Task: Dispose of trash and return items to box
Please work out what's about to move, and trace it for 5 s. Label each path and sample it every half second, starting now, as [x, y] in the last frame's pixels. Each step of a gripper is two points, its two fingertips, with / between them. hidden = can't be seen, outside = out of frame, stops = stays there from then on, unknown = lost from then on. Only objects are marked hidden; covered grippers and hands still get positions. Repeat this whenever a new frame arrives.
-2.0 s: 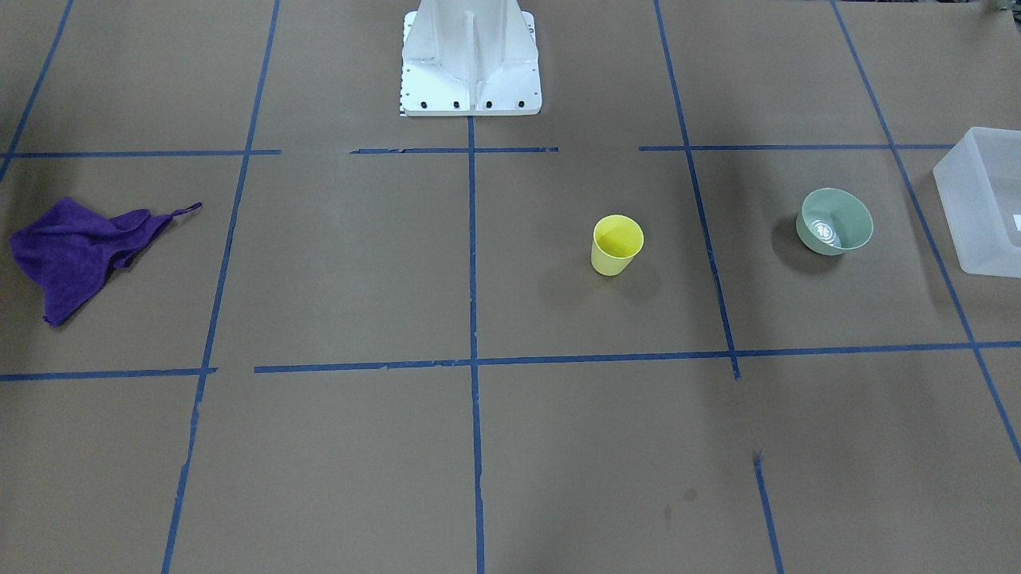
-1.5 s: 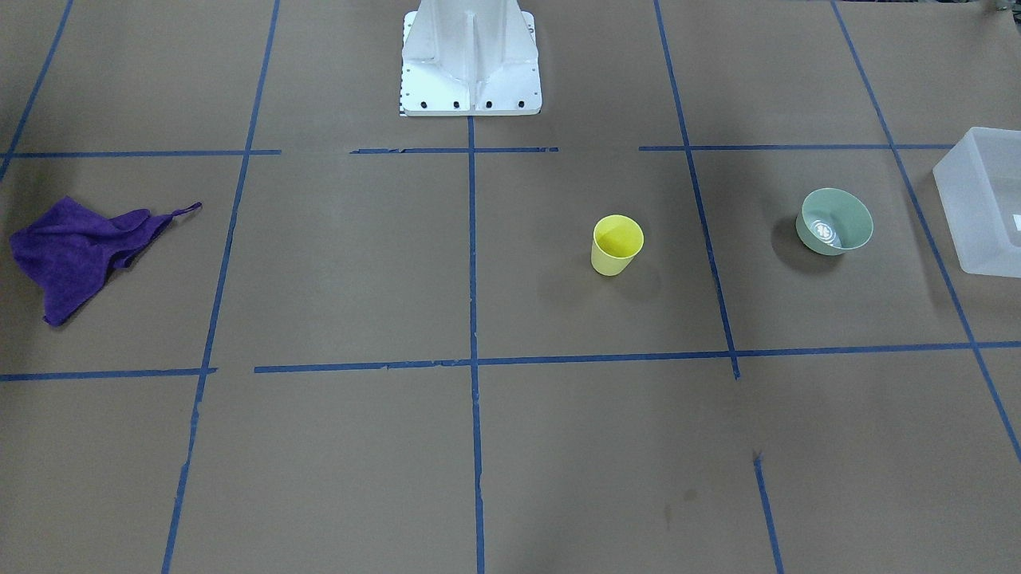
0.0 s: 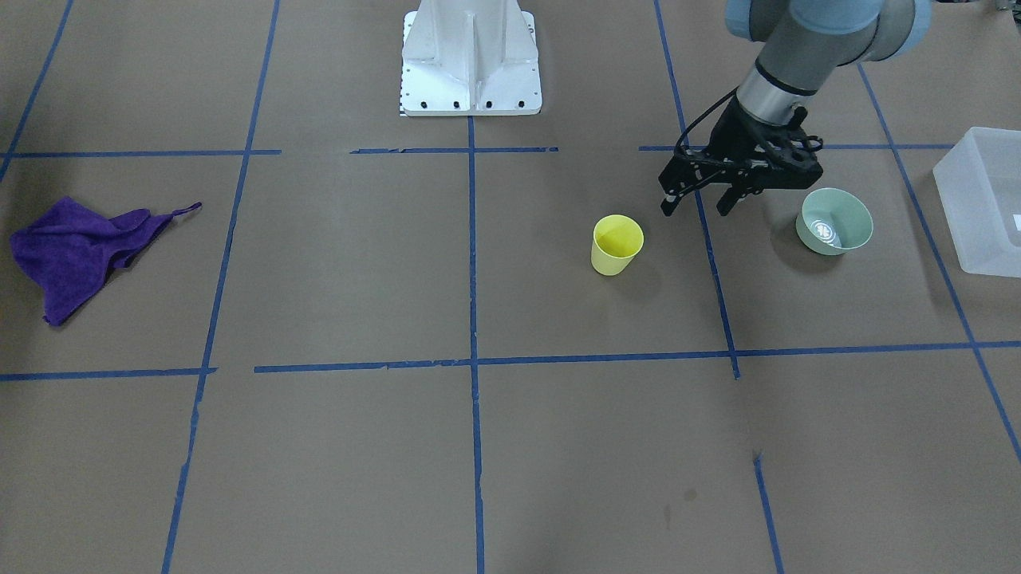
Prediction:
yellow cup: [616, 244] [616, 244] [614, 243] [613, 241] [656, 242] [715, 244] [790, 251] [908, 270] [1016, 287] hidden hidden
purple cloth: [81, 252] [81, 252] [81, 252] [81, 252] [81, 252] [81, 252] [81, 252] [81, 252] [80, 251] [66, 239] [53, 227]
robot's left gripper: [721, 214]/[670, 213] [675, 230]/[626, 232] [662, 236]/[617, 238] [640, 239]/[625, 240] [650, 235]/[648, 236] [717, 233]/[715, 234] [818, 245]/[815, 245] [959, 255]/[956, 255] outside outside outside
robot's right gripper: outside outside outside outside outside outside [34, 235]/outside [60, 241]/[1, 243] [59, 243]/[28, 245] [51, 241]/[47, 241] [30, 213]/[26, 214]

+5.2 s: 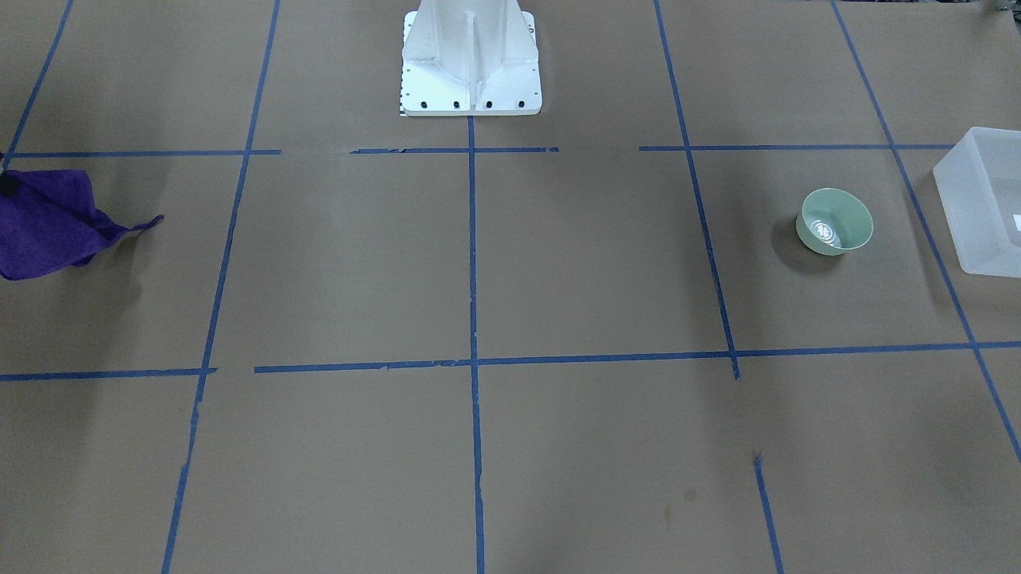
purple cloth: [48, 223] [31, 217] [14, 212] hidden hidden hidden hidden hidden hidden hidden hidden
robot's left gripper: outside outside outside outside outside/[1018, 215] outside/[1018, 212] outside outside [995, 215]/[941, 201] [928, 217]/[881, 206] [891, 222]/[850, 217]
robot's right gripper: [19, 190]/[15, 190] outside outside outside outside outside outside outside outside outside outside

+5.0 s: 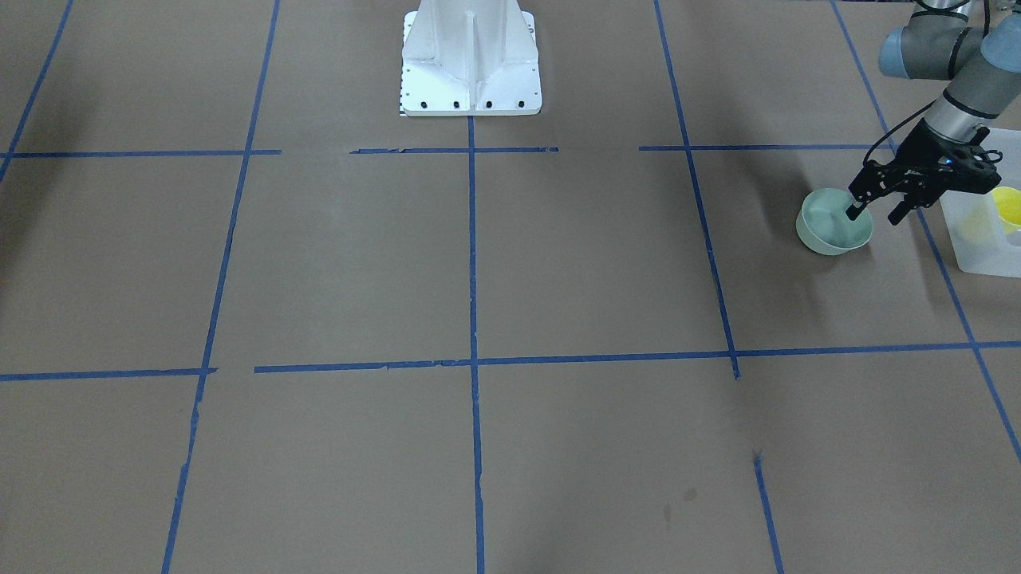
pale green bowl: [834, 222] [829, 207] [824, 193] [818, 179] [877, 201] hidden hidden hidden hidden hidden hidden
robot's left gripper: [891, 223]/[849, 218] [872, 227]/[854, 225] [842, 212]/[841, 211] [843, 190]/[842, 190] [901, 207]/[899, 207] outside outside outside outside outside outside

